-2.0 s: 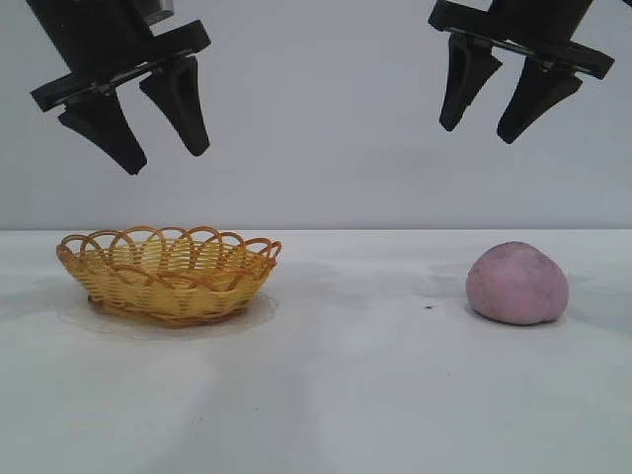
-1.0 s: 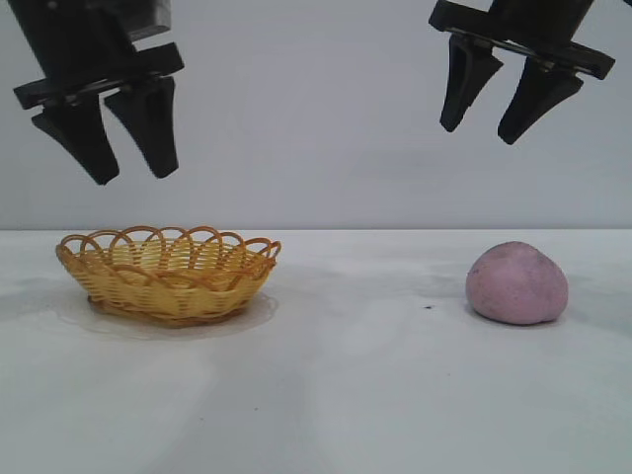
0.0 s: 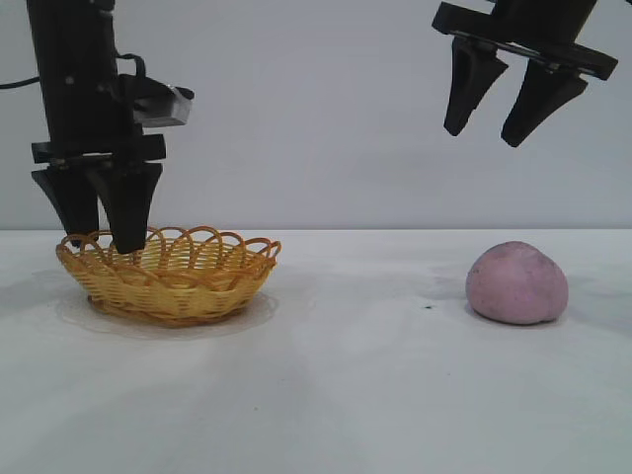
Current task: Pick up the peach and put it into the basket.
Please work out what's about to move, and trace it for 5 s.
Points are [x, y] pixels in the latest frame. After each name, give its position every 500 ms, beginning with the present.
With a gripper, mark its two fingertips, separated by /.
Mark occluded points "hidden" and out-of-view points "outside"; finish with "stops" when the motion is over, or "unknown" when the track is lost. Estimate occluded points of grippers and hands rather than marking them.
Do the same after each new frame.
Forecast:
yellow wicker basket: [169, 276] [169, 275] [188, 262] [266, 231] [318, 270] [317, 266] [314, 276] stops
left gripper: [84, 246]/[130, 251] [96, 255]/[110, 259] [102, 241]/[115, 240] [155, 214]/[171, 202] [200, 263]/[217, 252] [202, 261]/[221, 250] [179, 271]/[238, 245] [122, 230]/[228, 203] [32, 185]/[114, 186] [0, 176]/[20, 183] outside
right gripper: [452, 133]/[512, 145] [455, 135]/[514, 146] [456, 136]/[516, 146] [457, 136]/[516, 146] [456, 136]/[515, 147] [457, 138]/[517, 149] [458, 138]/[517, 150] [458, 138]/[517, 150] [459, 138]/[518, 150] [460, 139]/[519, 150] [463, 143]/[524, 152]

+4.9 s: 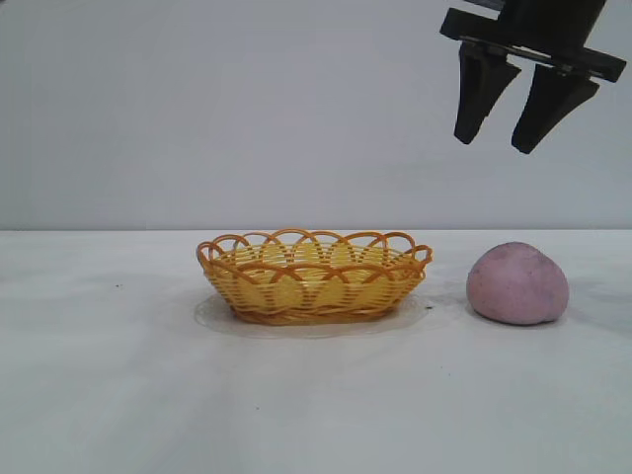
right gripper: [463, 142]/[523, 152] [465, 144]/[524, 154] [466, 145]/[525, 155] [466, 144]/[525, 154] [469, 146]/[529, 156] [476, 151]/[537, 161] [499, 121]/[560, 135] [506, 138]/[573, 148] [493, 217]/[558, 220] [491, 265]/[547, 264] [515, 266]/[536, 261]

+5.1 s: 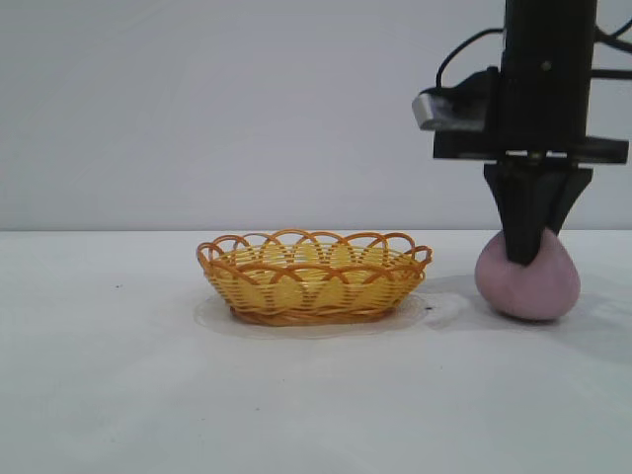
pink peach: [527, 276] [446, 132] [332, 183] [323, 228] [317, 249] [312, 267] stops
right gripper: [521, 263]/[534, 257] [442, 115]/[454, 107] [329, 165]/[342, 158] [322, 202]/[346, 196] [315, 203]/[362, 202] [342, 196]/[406, 198] [492, 162]/[553, 161] [573, 159]/[630, 156] [591, 121]/[630, 119] outside outside

